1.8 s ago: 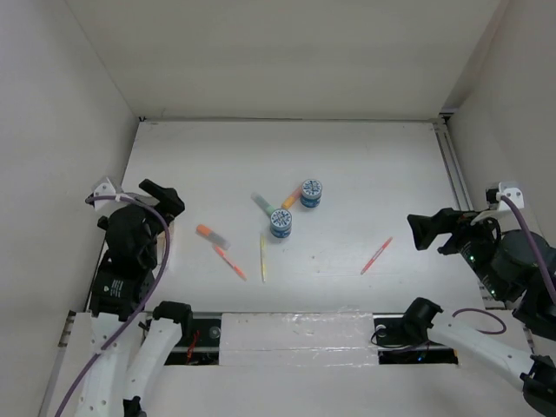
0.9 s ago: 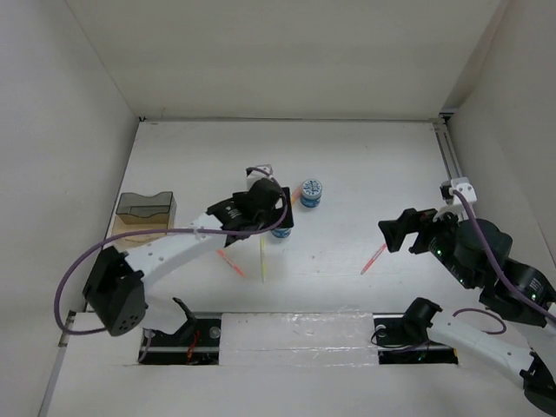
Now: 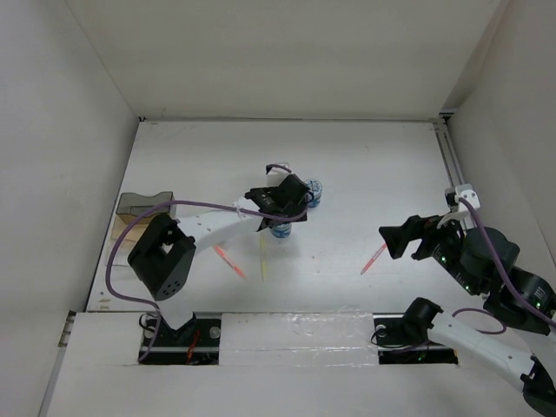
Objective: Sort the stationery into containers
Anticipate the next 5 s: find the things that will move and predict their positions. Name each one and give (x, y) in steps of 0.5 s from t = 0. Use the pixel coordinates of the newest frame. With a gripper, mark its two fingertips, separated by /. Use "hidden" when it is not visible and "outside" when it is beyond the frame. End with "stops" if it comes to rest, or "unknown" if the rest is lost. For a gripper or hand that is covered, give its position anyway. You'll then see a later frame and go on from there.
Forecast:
blue round jar: (281, 223) (281, 223) (281, 223) (274, 216) (216, 188) (155, 177) (137, 179) (131, 193) stops
robot's left gripper: (267, 216)/(296, 213) (271, 219)/(292, 217) (273, 220)/(290, 218) (267, 220)/(284, 218) (218, 181)/(234, 173) (148, 172)/(160, 159) (126, 179)/(136, 165) (120, 193)/(129, 179) (124, 193)/(133, 179) stops
robot's right gripper: (380, 224)/(412, 217) (380, 224)/(411, 217) (380, 224)/(411, 217) (381, 224)/(412, 218) (381, 225)/(412, 218) (375, 231)/(404, 220) stops

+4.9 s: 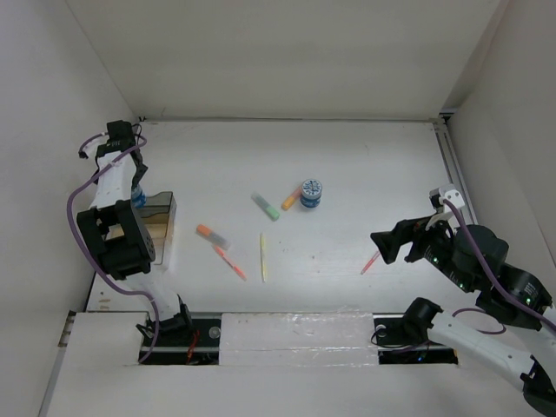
blue round jar: (133, 194) (133, 195) (133, 197) (135, 202) (138, 207) stops
blue round jar: (311, 193) (311, 193) (311, 193) (311, 193) (311, 193) (311, 193) (311, 193) (311, 193) (309, 193) (306, 194) (302, 182)
robot's left gripper: (123, 196)/(133, 182) (122, 198)/(131, 185) (124, 201)/(133, 187) (124, 201)/(133, 187) (121, 206)/(134, 183) (180, 162)/(205, 144) (306, 163)/(335, 164) (296, 179)/(324, 180) (292, 190)/(319, 191) (299, 192)/(315, 192) (295, 193)/(311, 193)
robot's right gripper: (372, 230)/(402, 219) (372, 230)/(402, 219) (372, 230)/(402, 219) (372, 230)/(402, 219) (372, 230)/(402, 219) (373, 229)/(403, 219) (398, 216)/(431, 217) (402, 220)/(434, 220) stops

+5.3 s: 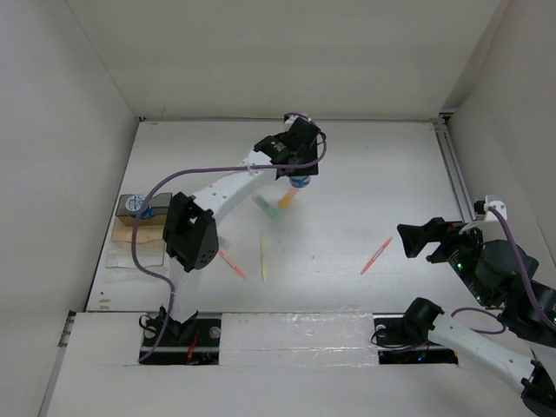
blue round jar: (300, 173) (213, 146) (165, 186) (160, 191) (159, 195) (159, 197) (158, 198) (157, 200) (157, 201) stops
robot's left gripper: (291, 171)/(308, 170) (204, 146)/(220, 137) (156, 188)/(169, 176) (150, 194)/(162, 181) (152, 197)/(164, 185) (149, 198)/(161, 186) (148, 198)/(159, 186) (148, 202)/(160, 190) (150, 204)/(162, 191) (149, 205)/(169, 184) (150, 180)/(174, 159)
robot's right gripper: (400, 221)/(431, 220) (399, 222)/(431, 220) (392, 222)/(424, 219) (396, 225)/(426, 220) (393, 227)/(423, 219) stops

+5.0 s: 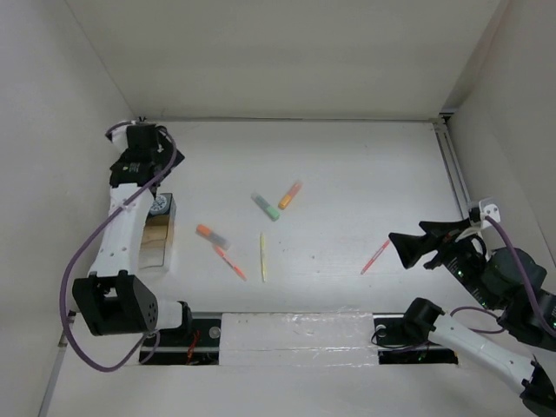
orange-capped grey highlighter: (213, 236) (213, 236) (213, 236) (213, 236) (214, 237) (219, 231) (187, 192) (141, 202) (135, 224) (139, 228) (144, 237)
robot's left gripper: (150, 180)/(174, 159) (223, 198)/(248, 183) (200, 230)/(220, 208) (199, 234)/(214, 215) (201, 237)/(212, 224) (208, 227)/(210, 224) (204, 166)/(206, 164) (121, 199)/(122, 196) (124, 225)/(125, 221) (123, 229)/(126, 217) (141, 212)/(154, 189)

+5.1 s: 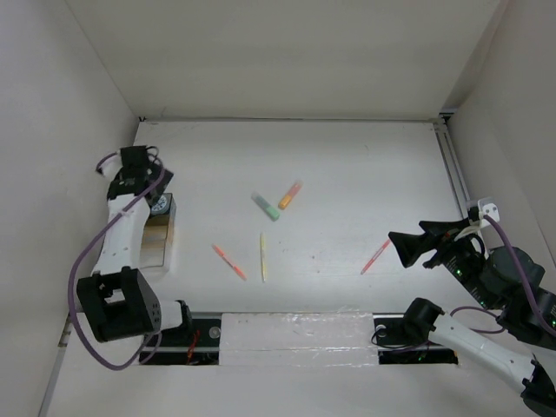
green highlighter: (266, 207) (266, 207) (266, 207) (264, 208) (250, 206) (156, 178) (147, 221) (139, 230) (142, 229) (144, 232) hidden
robot's left gripper: (148, 205)/(163, 181) (249, 179)/(273, 164) (247, 203)/(266, 186) (251, 208)/(259, 201) (245, 198)/(246, 197) (137, 173)/(138, 170) (131, 223)/(133, 221) (124, 229)/(125, 226) (126, 228)/(129, 220) (133, 220)/(140, 203) (253, 158)/(281, 153)

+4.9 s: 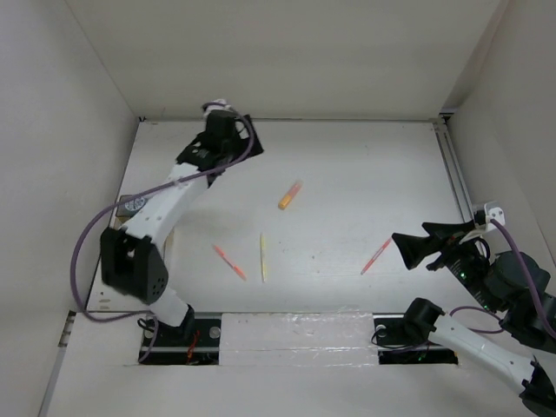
amber-capped pink highlighter: (290, 195) (290, 195) (288, 194) (286, 194) (287, 193) (262, 181) (173, 203) (146, 216) (143, 226) (148, 234) (148, 234)
robot's left gripper: (230, 156)/(258, 146) (277, 174)/(303, 176) (275, 188)/(296, 192) (281, 191)/(291, 193) (288, 193)/(289, 193) (267, 180)/(270, 180) (160, 190)/(162, 187) (144, 210)/(145, 207) (136, 224)/(137, 221) (134, 239)/(137, 212) (175, 210)/(191, 182)

